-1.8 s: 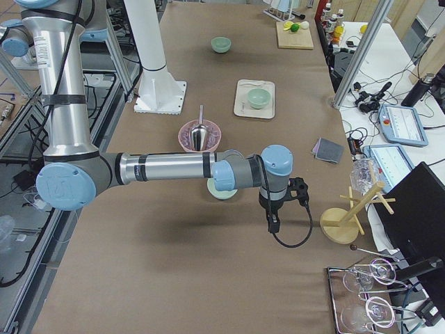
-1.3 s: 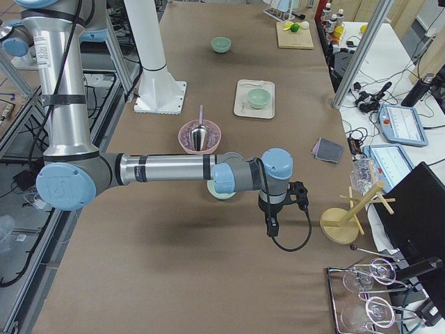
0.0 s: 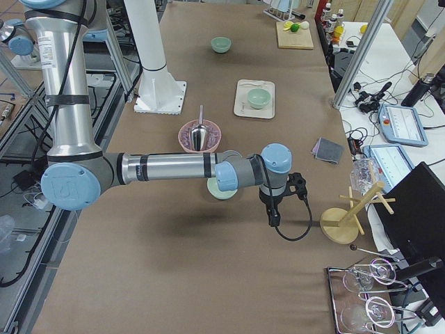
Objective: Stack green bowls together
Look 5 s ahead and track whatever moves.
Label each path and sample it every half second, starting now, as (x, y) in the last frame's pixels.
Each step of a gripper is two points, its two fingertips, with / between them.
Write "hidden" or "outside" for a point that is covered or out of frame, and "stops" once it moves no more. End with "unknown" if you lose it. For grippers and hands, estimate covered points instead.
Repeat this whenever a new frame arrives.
light green bowl: (222, 187) (222, 187) (222, 187) (222, 187) (222, 187) (222, 187) hidden hidden hidden (262, 88) (260, 92)
robot's left gripper: outside/(257, 3) outside/(258, 3) outside/(258, 3) outside/(258, 3) outside/(258, 3) outside/(258, 4) outside/(258, 4) outside/(258, 5) (260, 5)/(258, 11) (259, 11)/(257, 16) (258, 12)/(256, 17)
robot's right gripper: (266, 201)/(271, 223) (264, 190)/(269, 211) (253, 185)/(259, 205) (241, 182)/(248, 201) (232, 185)/(238, 203) (231, 195)/(232, 198) (234, 190)/(234, 191) (257, 152)/(257, 152) (263, 113)/(263, 114) (262, 96)/(262, 97) (260, 97)/(260, 97)

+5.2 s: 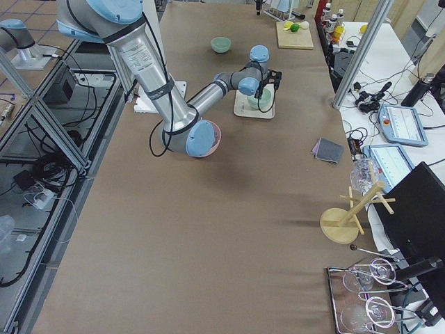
light green bowl: (220, 45) (220, 45) (220, 45) (220, 45) (220, 46) (227, 52) (240, 63) (253, 73) (258, 80) (258, 85) (258, 89)
robot's left gripper: (258, 12)/(257, 17) (255, 16)/(253, 21) (235, 26)/(233, 31) (226, 34)/(223, 39) (221, 40)/(219, 44) (219, 45)/(219, 45) (235, 51)/(235, 51) (248, 66)/(248, 66) (257, 80)/(257, 81) (256, 83)/(256, 83) (257, 81)/(259, 84)
robot's right gripper: (260, 96)/(260, 99) (264, 87)/(260, 100) (271, 92)/(268, 108) (273, 97)/(269, 113) (273, 100)/(269, 116) (274, 116)/(271, 133) (264, 156)/(261, 177) (250, 180)/(249, 201) stops

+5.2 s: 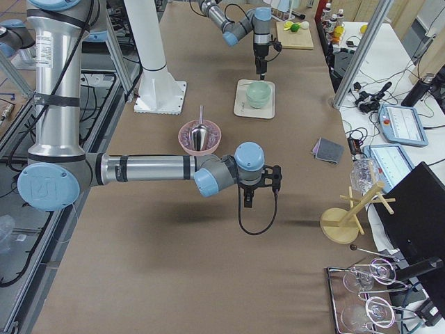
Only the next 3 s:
robot's left gripper: (257, 77)/(260, 82) (259, 53)/(260, 59) (260, 24)/(256, 30) (257, 8)/(254, 14) (255, 4)/(252, 9) stops
robot's right gripper: (250, 181)/(249, 202) (253, 185)/(252, 206) (258, 188)/(260, 209) (262, 186)/(264, 207) (262, 188)/(264, 210) (262, 194)/(264, 216) (262, 195)/(265, 217)

